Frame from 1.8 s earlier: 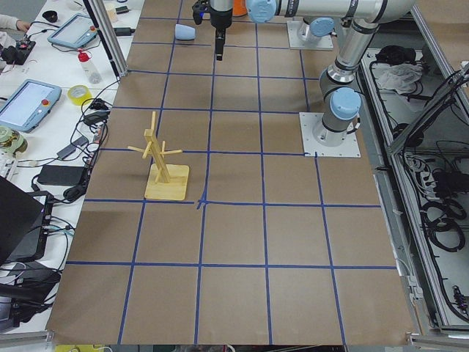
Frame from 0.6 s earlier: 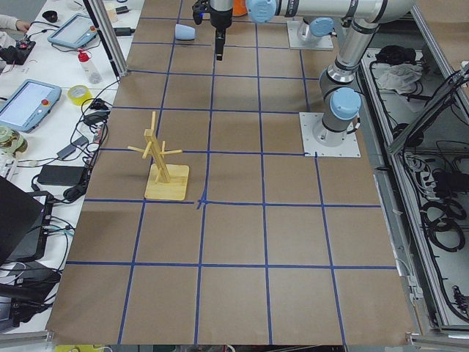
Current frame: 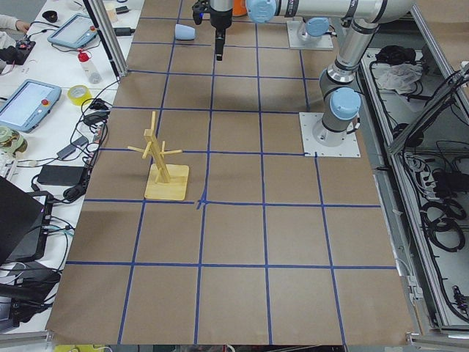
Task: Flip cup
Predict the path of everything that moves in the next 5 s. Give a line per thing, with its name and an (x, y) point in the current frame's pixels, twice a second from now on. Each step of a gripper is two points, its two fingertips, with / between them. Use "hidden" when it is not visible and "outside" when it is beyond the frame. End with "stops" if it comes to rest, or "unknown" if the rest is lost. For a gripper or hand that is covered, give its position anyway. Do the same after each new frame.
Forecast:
light blue cup: (185, 32) (185, 32) (185, 32) (184, 33) (184, 35) (185, 40) (191, 53) (196, 65) (200, 76) (203, 78) (203, 78)
robot's right gripper: outside (186, 21)/(187, 12) (184, 36)/(185, 27) (183, 39)/(184, 31) (182, 39)/(182, 31) (187, 56)/(183, 47) (196, 69)/(186, 61) (203, 73)/(189, 70) (208, 79)/(194, 79) (211, 81)/(196, 81) (212, 73)/(195, 73)

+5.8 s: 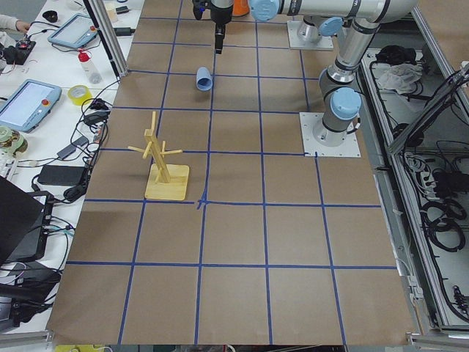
light blue cup: (204, 78) (204, 78) (204, 78) (204, 78) (204, 78) (204, 78) (204, 78) (203, 78) (199, 75) (188, 70) (184, 84)
robot's left gripper: (218, 54)/(220, 38) (212, 59)/(211, 38) (207, 72)/(205, 52) (205, 85)/(202, 66) (203, 87)/(200, 68) (202, 86)/(199, 69) (202, 83)/(199, 66) (201, 76)/(199, 70) (196, 70)/(196, 69) (184, 64)/(184, 63) (182, 84)/(182, 83)
robot's right gripper: (223, 17)/(206, 13) outside outside outside outside outside outside stops

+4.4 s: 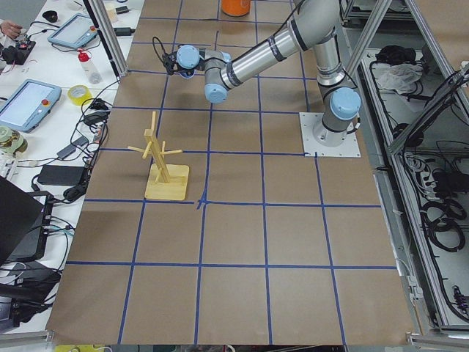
light blue cup: (188, 67) (185, 82) (180, 95) (175, 108) (170, 121) stops
robot's left gripper: (185, 63)/(185, 61) (182, 81)/(182, 80) (174, 101)/(174, 100) (169, 114)/(169, 113) (169, 114)/(169, 114) (171, 113)/(171, 112) (172, 110)/(172, 103) (194, 82)/(195, 70) (214, 55)/(214, 43) (218, 48)/(218, 35) (219, 51)/(220, 37)

